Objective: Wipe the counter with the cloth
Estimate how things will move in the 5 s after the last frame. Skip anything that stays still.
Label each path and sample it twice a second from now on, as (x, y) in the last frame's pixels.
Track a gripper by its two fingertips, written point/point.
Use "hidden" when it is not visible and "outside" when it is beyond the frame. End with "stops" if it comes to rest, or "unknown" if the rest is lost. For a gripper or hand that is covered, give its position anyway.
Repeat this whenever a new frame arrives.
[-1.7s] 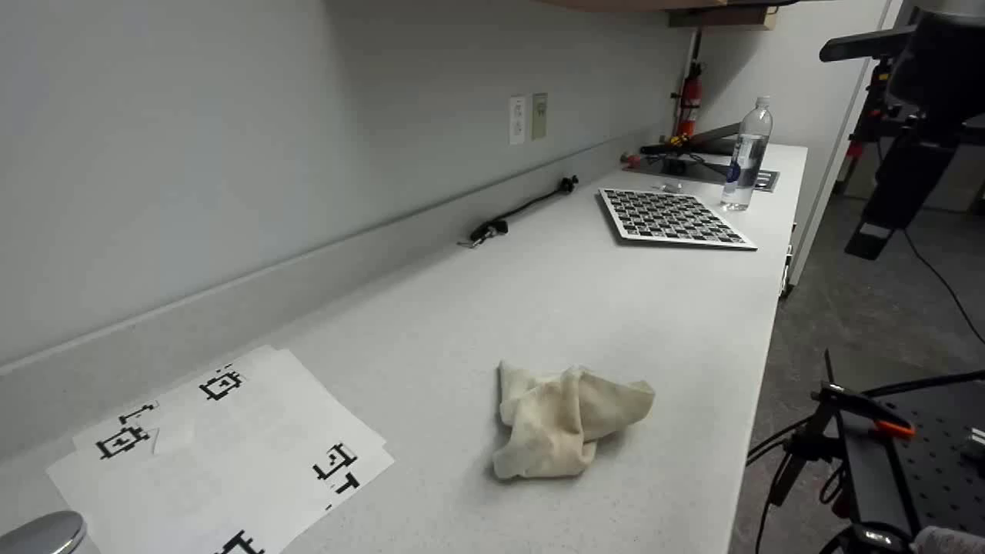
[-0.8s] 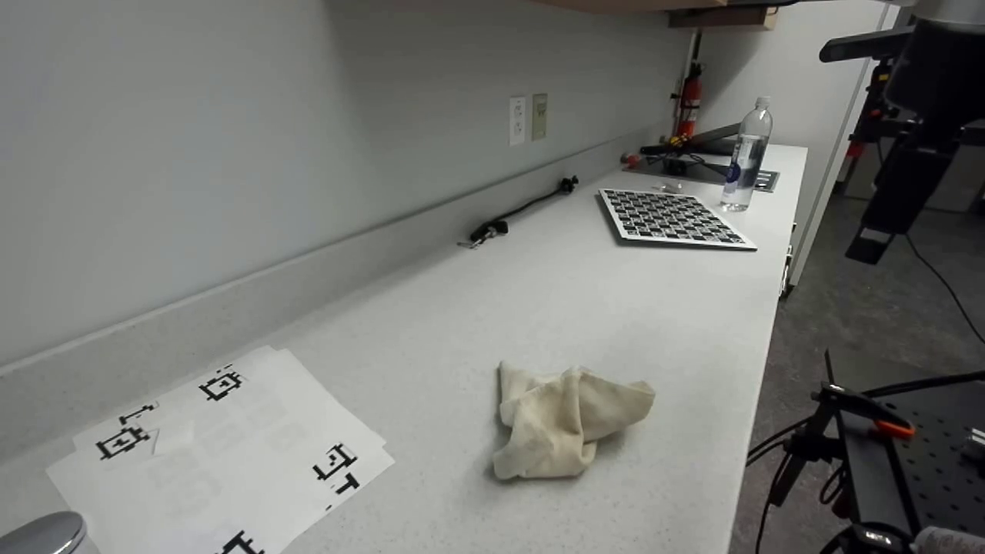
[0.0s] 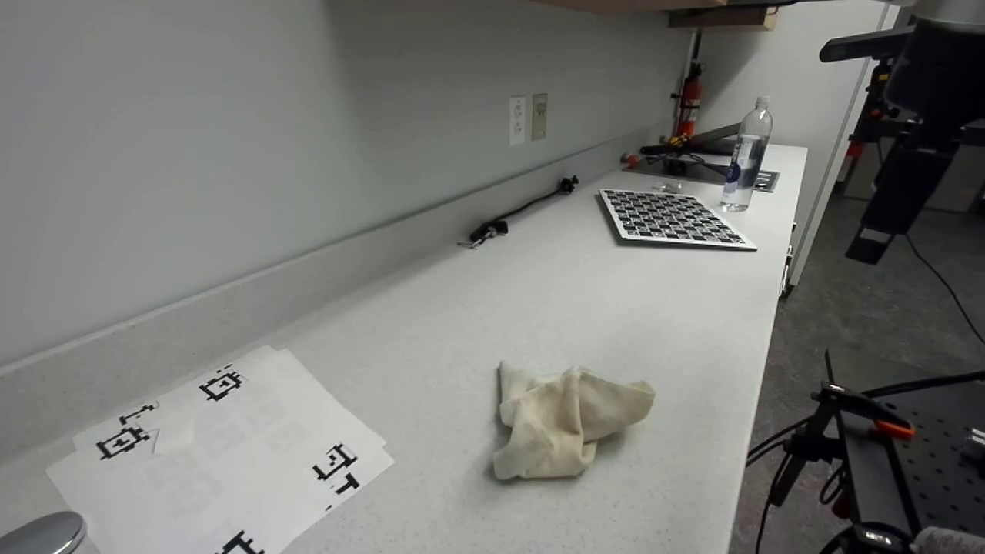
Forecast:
gripper: (883, 207)/(861, 254) (883, 207)/(861, 254) (883, 207)/(861, 254) (883, 207)/(861, 254) (876, 201)/(855, 246) (782, 201)/(762, 237) (649, 227)/(624, 257) (624, 235)/(596, 264) (629, 250)/(602, 281) (624, 311)/(600, 351) (599, 353)/(577, 402)

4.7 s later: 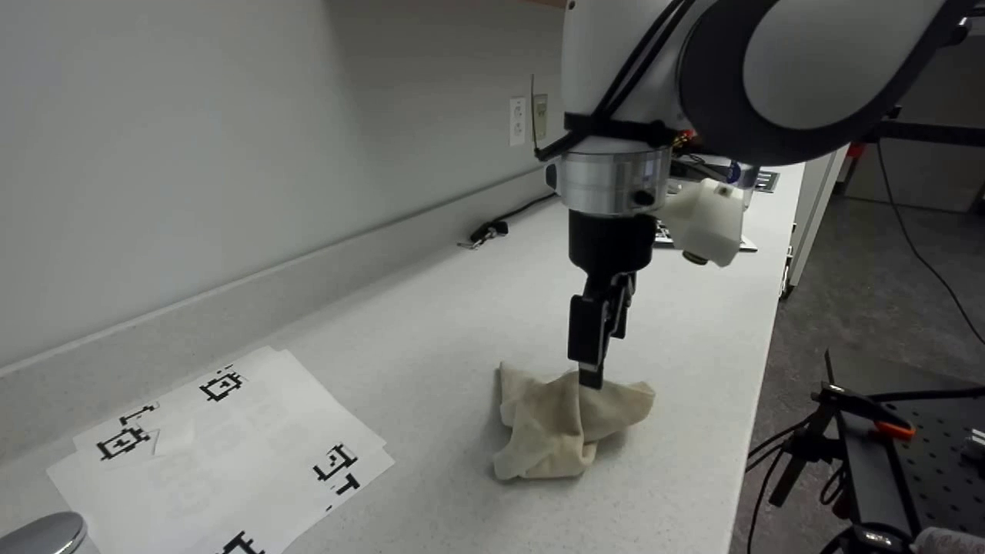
beige cloth: (565, 419) (564, 420) (564, 421) (564, 410) (566, 391) (590, 358) (588, 361) (584, 367) (576, 374) (560, 388) (588, 366)
gripper: (614, 335)/(591, 381) (581, 358)/(559, 408) (566, 385)/(541, 438) (573, 407)/(552, 447) (565, 403)/(559, 414) (584, 368)/(580, 372) (635, 340)/(631, 343) (623, 341)/(618, 344) (558, 395)/(554, 400) (538, 422)/(534, 428) (577, 369)/(573, 374)

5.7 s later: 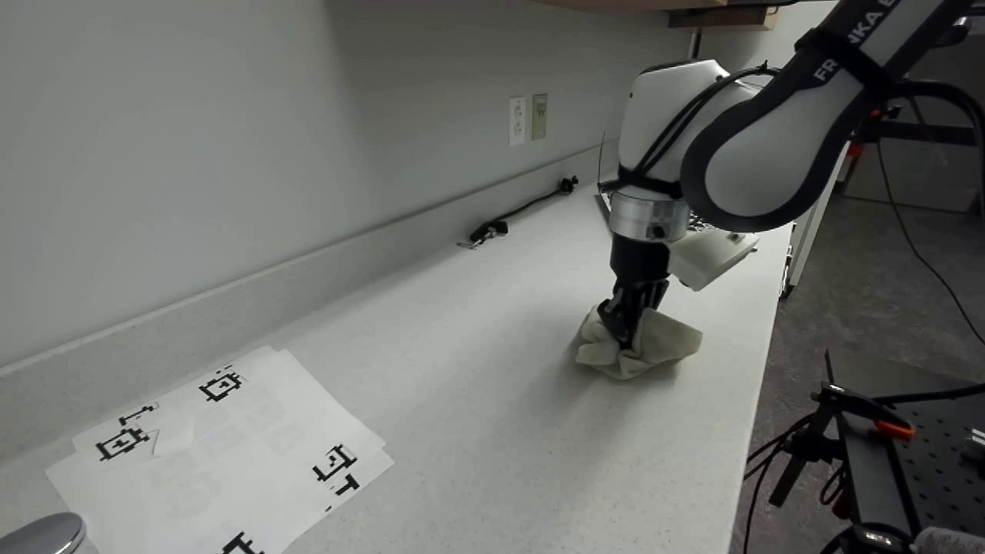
beige cloth: (634, 342) (579, 399) (556, 422) (600, 386) (645, 351) (614, 377) (583, 395) (589, 370) (601, 362) stops
gripper: (627, 349)/(623, 352) (569, 410)/(565, 416) (549, 432)/(545, 438) (603, 369)/(599, 373) (645, 351)/(641, 354) (609, 384)/(605, 388) (572, 408)/(569, 414) (585, 371)/(581, 375) (595, 366)/(587, 377) (610, 348)/(586, 380) (636, 309)/(610, 345)

